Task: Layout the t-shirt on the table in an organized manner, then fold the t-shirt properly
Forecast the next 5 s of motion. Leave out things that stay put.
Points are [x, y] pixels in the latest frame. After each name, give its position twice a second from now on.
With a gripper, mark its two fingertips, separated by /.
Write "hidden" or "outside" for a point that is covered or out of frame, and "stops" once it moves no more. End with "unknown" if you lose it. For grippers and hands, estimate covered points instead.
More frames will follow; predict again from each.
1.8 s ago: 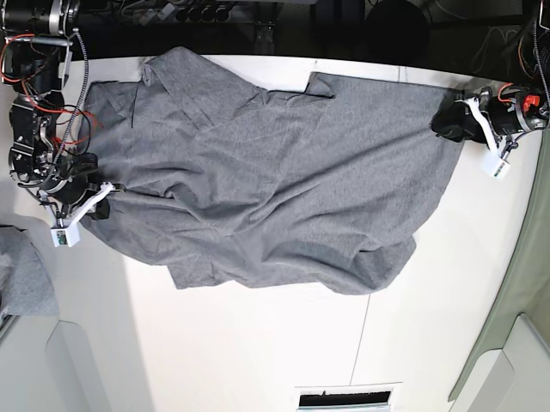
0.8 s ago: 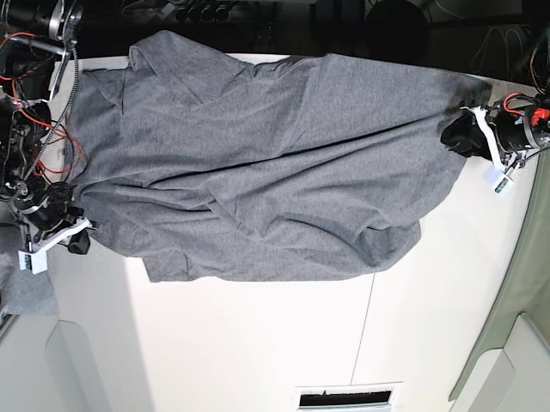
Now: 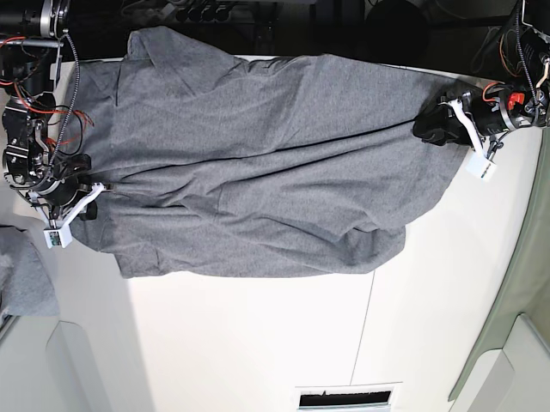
grey t-shirt: [256, 160] [251, 155] [258, 154] [258, 154] [256, 154] [269, 165] [281, 176] [283, 179] [281, 179] [276, 179] [271, 180]
robot's left gripper: [424, 123]/[412, 116] [427, 120]/[415, 112] [452, 239]/[437, 229] [416, 253]/[399, 255] [387, 248]/[386, 248] [419, 343]/[418, 343] [427, 348]/[411, 344] [406, 280]/[396, 277] [386, 194]/[381, 192] [384, 182]/[379, 179] [382, 190]/[377, 188]
robot's right gripper: [94, 222]/[94, 222] [80, 227]/[80, 227] [163, 245]/[163, 245] [214, 229]/[214, 229] [215, 225]/[215, 225] [215, 225]/[215, 225] [212, 224]/[212, 224] [124, 223]/[124, 223] [129, 149]/[129, 149] [98, 189]/[98, 189] [103, 241]/[103, 241]

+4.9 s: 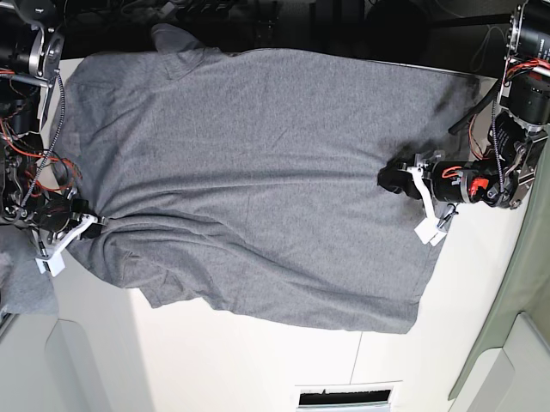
grey t-shirt: [272, 180] [269, 181] [267, 181] [265, 181] [251, 197] [249, 204] stops
robot's left gripper: [382, 185]/[377, 183] [426, 214]/[422, 212] [457, 167]/[453, 165] [438, 125]/[432, 123] [420, 152]/[413, 150] [423, 159]/[416, 158] [451, 141]/[437, 135] [465, 134]/[450, 129] [460, 130]/[443, 125] [444, 131]/[427, 126] [448, 146]/[447, 146]
robot's right gripper: [98, 238]/[98, 238] [97, 215]/[97, 215] [64, 141]/[64, 141] [84, 108]/[84, 108] [75, 157]/[75, 157] [68, 175]/[68, 175] [32, 129]/[31, 129] [53, 93]/[43, 90] [78, 96]/[68, 93] [103, 99]/[96, 96] [102, 93]/[102, 93]

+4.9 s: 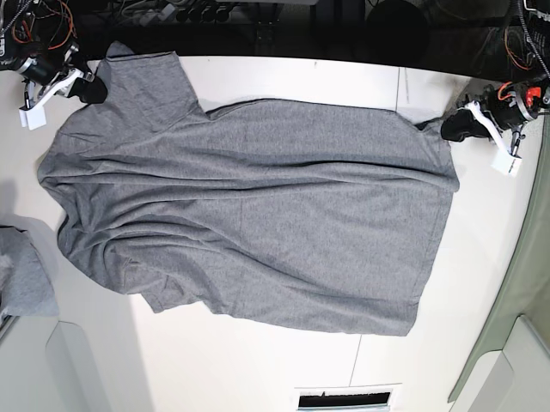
grey t-shirt: [249, 204] [246, 192] [243, 190] [245, 207] [247, 213] [247, 214] [247, 215] [247, 215] [247, 214] [247, 203] [247, 175]
robot's left gripper: [441, 139]/[440, 139] [463, 135]/[462, 134] [494, 138]/[493, 138] [460, 161]/[459, 160] [456, 186]/[455, 186] [459, 184]/[448, 181] [460, 160]/[443, 158] [465, 163]/[445, 162] [430, 157]/[415, 154] [430, 142]/[428, 142] [450, 130]/[448, 129]
robot's right gripper: [101, 97]/[100, 97] [82, 76]/[82, 77] [45, 88]/[44, 88] [61, 164]/[60, 164] [87, 204]/[86, 203] [74, 200]/[58, 194] [32, 161]/[17, 152] [47, 152]/[28, 138] [76, 172]/[58, 158] [70, 150]/[69, 149] [56, 109]/[55, 109]

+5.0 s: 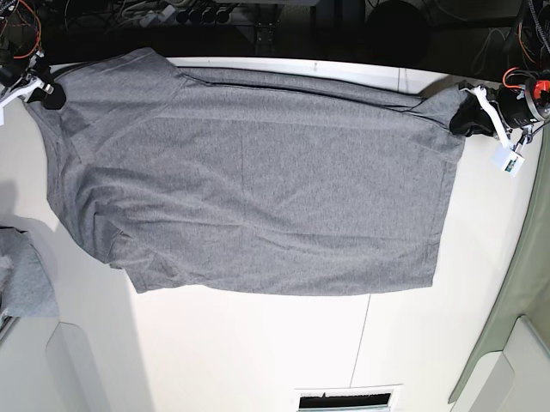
grey t-shirt: [247, 175] [247, 173] [247, 173] [248, 172] [248, 172] [251, 173] [247, 169] [238, 160] stops
robot's left gripper: [450, 130]/[448, 129] [454, 137]/[439, 128] [454, 207]/[434, 193] [450, 248]/[429, 240] [446, 251]/[425, 252] [419, 252]/[417, 252] [440, 268]/[438, 268] [432, 200]/[431, 200] [431, 194]/[430, 194] [424, 193]/[423, 192] [422, 194]/[421, 193]
robot's right gripper: [56, 109]/[55, 109] [56, 124]/[43, 115] [8, 204]/outside [56, 240]/[38, 232] [70, 227]/[53, 218] [81, 225]/[79, 224] [56, 237]/[54, 237] [71, 164]/[60, 162] [55, 245]/[36, 240] [117, 227]/[97, 225] [115, 226]/[113, 226]

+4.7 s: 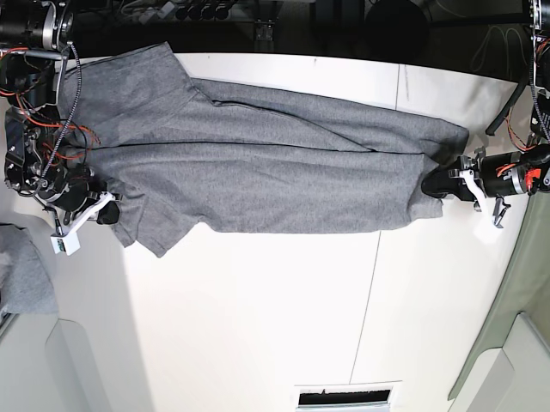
grey t-shirt: [236, 155] [237, 153] [241, 141] [243, 134] [244, 134] [244, 134] [243, 133] [244, 135] [245, 138] [225, 141] [202, 135]
robot's left gripper: [422, 192]/[421, 192] [422, 191]/[421, 191] [434, 183]/[433, 182] [438, 163]/[430, 158] [450, 174]/[439, 167] [457, 187]/[441, 181] [447, 173]/[429, 168] [436, 163]/[432, 162] [455, 197]/[454, 196] [373, 203]/[372, 202] [269, 154]/[267, 152]
robot's right gripper: [115, 227]/[113, 227] [93, 233]/[92, 233] [62, 169]/[61, 169] [75, 116]/[61, 116] [66, 165]/[66, 165] [70, 129]/[70, 129] [73, 135]/[73, 135] [73, 136]/[73, 136] [75, 142]/[75, 142] stops

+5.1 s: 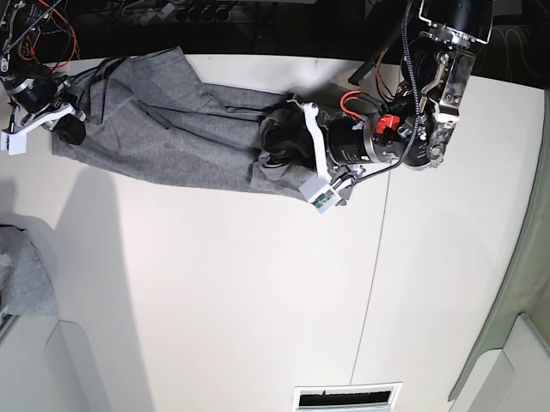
grey t-shirt: [199, 134] [200, 134] [203, 133] [204, 137] [199, 148] [209, 153] [223, 154] [224, 154] [228, 154] [248, 165] [275, 169]
robot's left gripper: [268, 157]/[258, 145] [231, 150]/[214, 128] [273, 193]/[256, 174] [362, 185]/[341, 169] [375, 144]/[355, 134] [297, 118]/[278, 103] [301, 124]/[282, 110] [342, 182]/[333, 174] [237, 119]/[229, 108] [293, 145]/[285, 137] [309, 221]/[300, 214]
robot's right gripper: [77, 147]/[77, 147] [59, 176]/[44, 173] [46, 143]/[23, 133] [87, 134]/[76, 132] [60, 161]/[58, 160] [180, 201]/[178, 200] [302, 169]/[277, 180] [183, 287]/[183, 287] [228, 259]/[228, 259] [210, 220]/[210, 220] [262, 170]/[262, 170]

